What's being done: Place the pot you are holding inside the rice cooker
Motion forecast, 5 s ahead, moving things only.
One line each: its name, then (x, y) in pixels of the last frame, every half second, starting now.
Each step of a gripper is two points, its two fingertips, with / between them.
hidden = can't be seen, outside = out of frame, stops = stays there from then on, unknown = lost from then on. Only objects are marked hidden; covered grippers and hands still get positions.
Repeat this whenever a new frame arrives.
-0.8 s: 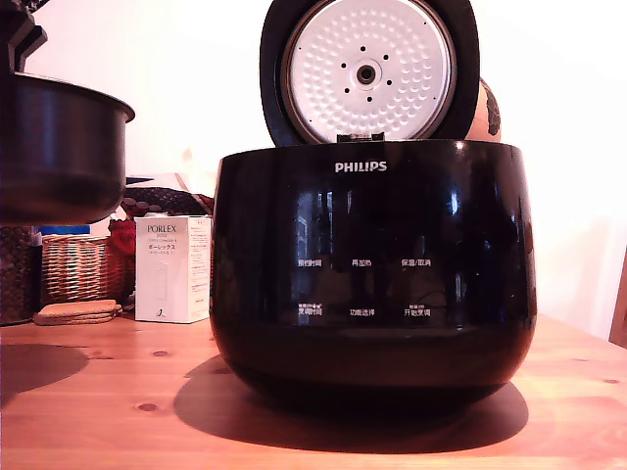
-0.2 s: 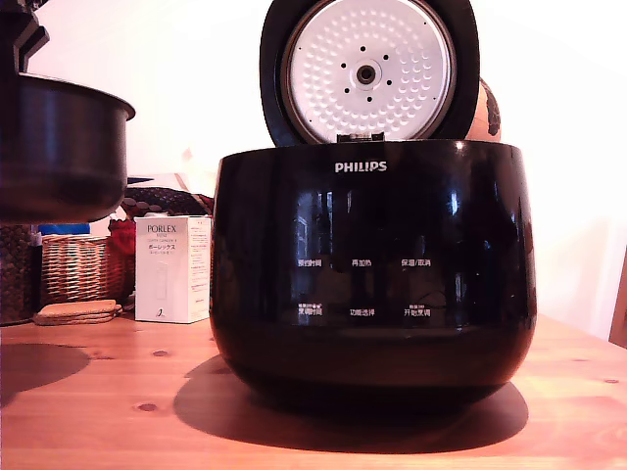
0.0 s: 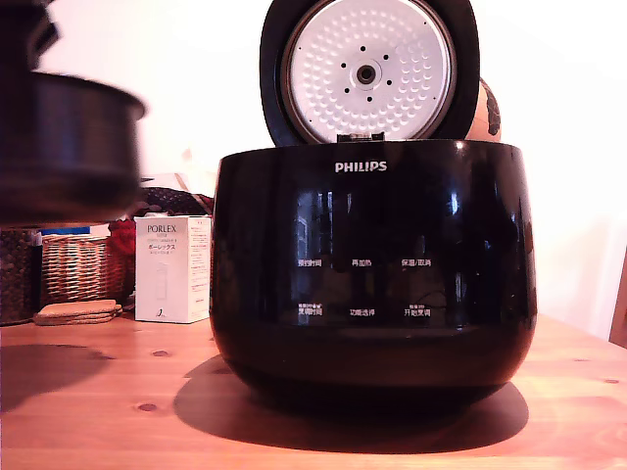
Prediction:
black inner pot: (59, 150) (89, 94) (136, 55) (234, 32) (307, 42) (358, 72) (362, 89) (366, 103) (367, 129) (364, 148) (363, 151)
black robot gripper: (27, 137)/(32, 121) outside outside outside outside (331, 27)/(335, 16) (338, 64)/(343, 51) (347, 89)/(350, 76) (351, 122)/(353, 108) (348, 136)/(351, 123) (351, 137)/(354, 124)

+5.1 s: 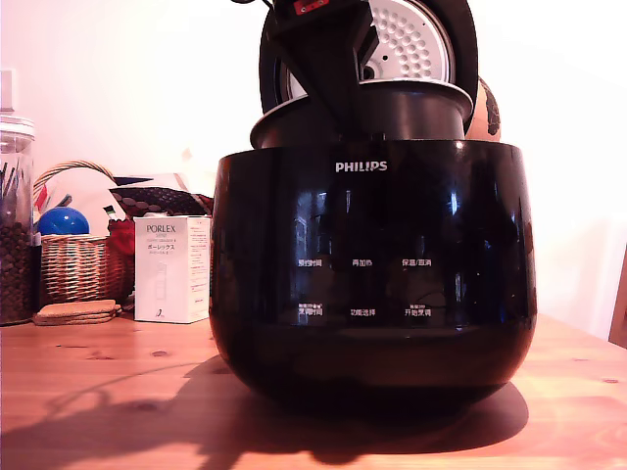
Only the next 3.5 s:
black inner pot: (363, 152) (363, 152) (370, 186) (369, 192) (369, 196) stops
black robot gripper: (353, 138)/(356, 124) (353, 138)/(356, 124) (360, 143)/(362, 129) (343, 138)/(348, 127) (345, 123)/(348, 113) (326, 79)/(330, 72) (253, 73)/(257, 65) (204, 69)/(207, 61)

